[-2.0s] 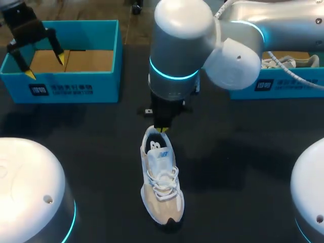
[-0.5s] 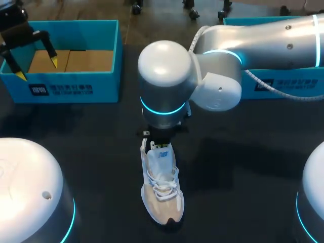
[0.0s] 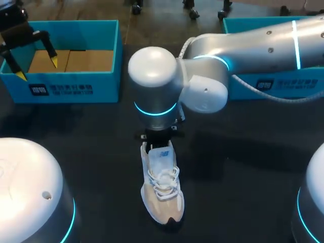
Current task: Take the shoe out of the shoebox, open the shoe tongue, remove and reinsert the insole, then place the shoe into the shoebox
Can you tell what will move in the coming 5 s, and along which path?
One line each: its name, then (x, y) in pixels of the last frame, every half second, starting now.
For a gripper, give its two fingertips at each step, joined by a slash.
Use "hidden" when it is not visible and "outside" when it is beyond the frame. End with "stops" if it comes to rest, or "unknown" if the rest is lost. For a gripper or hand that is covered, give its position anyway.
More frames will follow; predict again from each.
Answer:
robot's right gripper: (160, 150)/(160, 150) (159, 148)/(159, 148) (158, 156)/(158, 156) (154, 151)/(154, 151) (153, 153)/(153, 153) (155, 148)/(155, 148) (156, 153)/(161, 153) (141, 158)/(167, 155) (140, 161)/(168, 158) (142, 161)/(171, 159) (149, 162)/(176, 160)

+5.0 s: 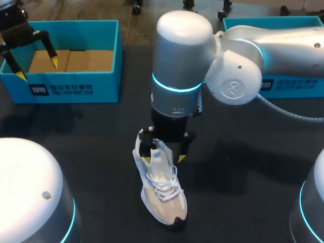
robot's right gripper: (149, 162)/(176, 160) (159, 161)/(171, 160) (155, 162)/(164, 160) (152, 161)/(161, 158) (151, 158)/(160, 155) (160, 146)/(172, 132) (164, 148)/(164, 126) (159, 140)/(149, 118) (156, 138)/(148, 117) (155, 144)/(148, 123) (150, 146)/(144, 125)

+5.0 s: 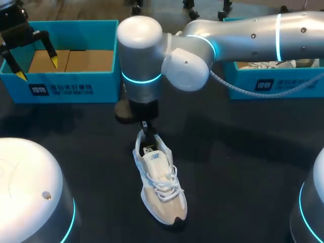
white and beige sneaker: (160, 177) (160, 176) (160, 177) (182, 150) (202, 122) (222, 94) (241, 71) (258, 57) (275, 44) (287, 32) (299, 22)
robot's left gripper: (55, 68)/(28, 80) (55, 68)/(28, 80) (55, 68)/(28, 80) (55, 68)/(28, 80) (55, 68)/(28, 80) (55, 68)/(28, 80) (55, 68)/(28, 80) (55, 67)/(29, 79) (49, 56)/(30, 71) (37, 52)/(29, 69) (24, 51)/(30, 69)
robot's right gripper: (150, 146)/(144, 125) (147, 144)/(145, 134) (149, 142)/(148, 138) (168, 114)/(167, 110) (175, 108)/(174, 105) (199, 73)/(198, 69) (228, 39)/(227, 36) (245, 30)/(244, 27) (268, 8)/(267, 4) (275, 7)/(274, 3) outside

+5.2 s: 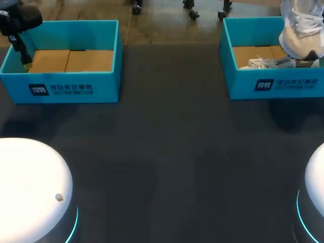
white and beige sneaker: (303, 19) (306, 14) (316, 6) (320, 2) (320, 4) (314, 7) (306, 10) (296, 13) (287, 17) (281, 21) (279, 27)
robot's left gripper: (19, 52)/(29, 68) (15, 55)/(35, 64) (12, 61)/(38, 59) (9, 63)/(35, 57) stops
robot's right gripper: outside outside outside outside outside outside outside outside outside (322, 16)/outside (318, 26)/(322, 25)

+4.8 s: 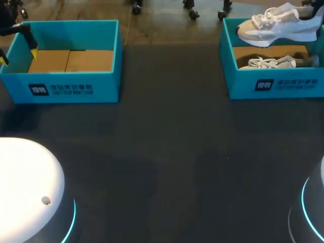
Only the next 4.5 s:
white and beige sneaker: (279, 26) (277, 29) (278, 32) (279, 34) (276, 35) (273, 36) (272, 41) (270, 46) stops
robot's right gripper: (319, 24)/(323, 23) (314, 29)/(318, 28) (313, 33)/(317, 32) (315, 35)/(319, 34) (310, 35)/(314, 34) (308, 37)/(312, 37) (306, 43)/(310, 43) (302, 48)/(306, 48) (299, 51)/(305, 51) (295, 50)/(307, 49)

